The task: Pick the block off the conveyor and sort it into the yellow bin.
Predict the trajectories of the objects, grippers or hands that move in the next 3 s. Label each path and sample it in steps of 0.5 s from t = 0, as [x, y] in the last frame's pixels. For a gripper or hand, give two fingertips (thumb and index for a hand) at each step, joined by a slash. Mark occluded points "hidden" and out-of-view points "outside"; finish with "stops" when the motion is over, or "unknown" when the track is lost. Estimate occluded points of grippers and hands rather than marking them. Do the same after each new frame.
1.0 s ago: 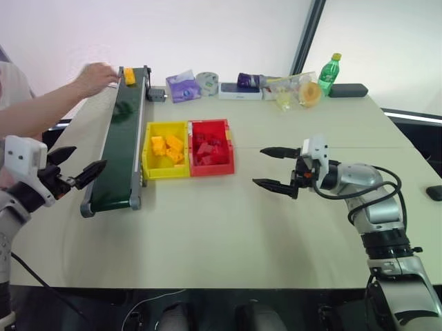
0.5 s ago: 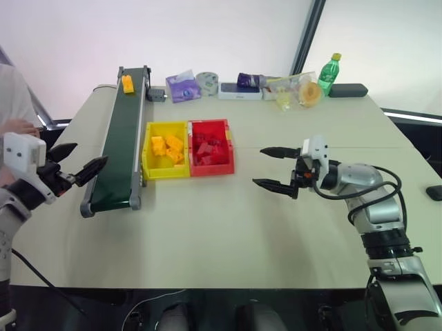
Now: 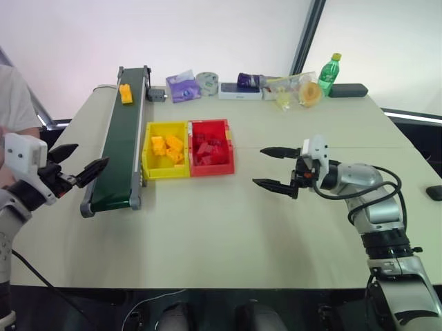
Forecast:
yellow-orange toy block: [126, 94] [125, 104] [123, 115] [122, 128] [121, 141] [126, 146] [155, 132]
left gripper: [79, 145]/[109, 157] [79, 146]/[113, 155] [84, 131]/[119, 135] [95, 137]/[123, 140] [105, 143]/[127, 146] [119, 144]/[134, 147] [149, 132]/[164, 135]
human hand: outside [33, 126]/[40, 132] [30, 125]/[37, 130] [28, 124]/[34, 129] [27, 124]/[32, 129] stops

